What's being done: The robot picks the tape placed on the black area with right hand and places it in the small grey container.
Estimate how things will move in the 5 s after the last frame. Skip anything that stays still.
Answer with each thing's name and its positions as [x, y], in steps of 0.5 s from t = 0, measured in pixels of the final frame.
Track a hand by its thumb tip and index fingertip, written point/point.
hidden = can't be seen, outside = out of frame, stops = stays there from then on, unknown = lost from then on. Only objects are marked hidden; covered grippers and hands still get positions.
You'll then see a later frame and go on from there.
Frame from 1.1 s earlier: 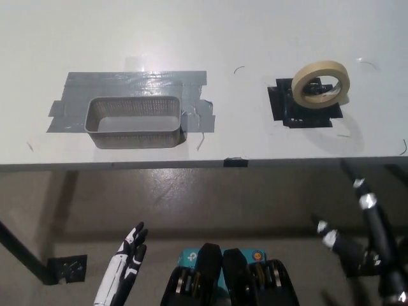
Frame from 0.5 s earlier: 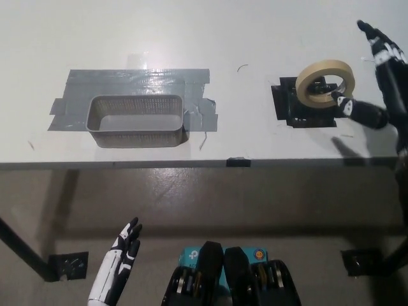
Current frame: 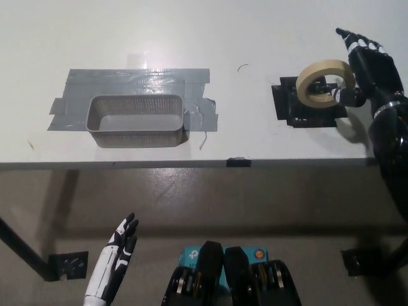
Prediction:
beige masking tape roll: [325, 84] [325, 84] [325, 84] [325, 84] [320, 82] [293, 56] [240, 0] [159, 32] [135, 73] [135, 98] [129, 104]
left white robot hand: [135, 237]/[133, 214] [133, 235]/[132, 212] [132, 235]/[131, 212] [132, 233]/[130, 210] [133, 231]/[131, 207] [132, 228]/[131, 204] [130, 224]/[129, 198] [151, 230]/[142, 201] [162, 230]/[153, 198] [166, 228]/[156, 195] [166, 226]/[157, 194]
right black robot hand: [331, 92]/[337, 30] [333, 90]/[335, 33] [332, 79]/[334, 25] [337, 91]/[335, 53] [329, 84]/[324, 61] [301, 60]/[296, 39] [254, 8]/[249, 0] [172, 38]/[161, 3] [146, 75]/[136, 43] [144, 92]/[135, 61] [145, 106]/[136, 54]

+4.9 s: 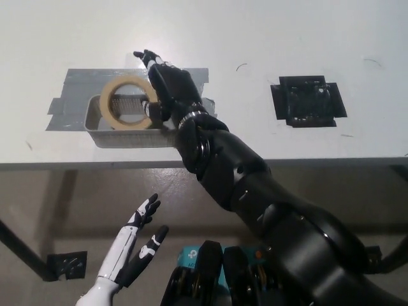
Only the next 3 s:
left white robot hand: [166, 226]/[157, 194] [165, 226]/[156, 194] [166, 230]/[156, 198] [159, 220]/[156, 193] [153, 213]/[149, 188] [144, 219]/[141, 195] [136, 228]/[131, 204]
right black robot hand: [143, 102]/[134, 54] [154, 122]/[147, 55] [136, 55]/[163, 4] [221, 98]/[240, 14] [285, 211]/[321, 140] [279, 244]/[314, 182] [278, 254]/[311, 191]

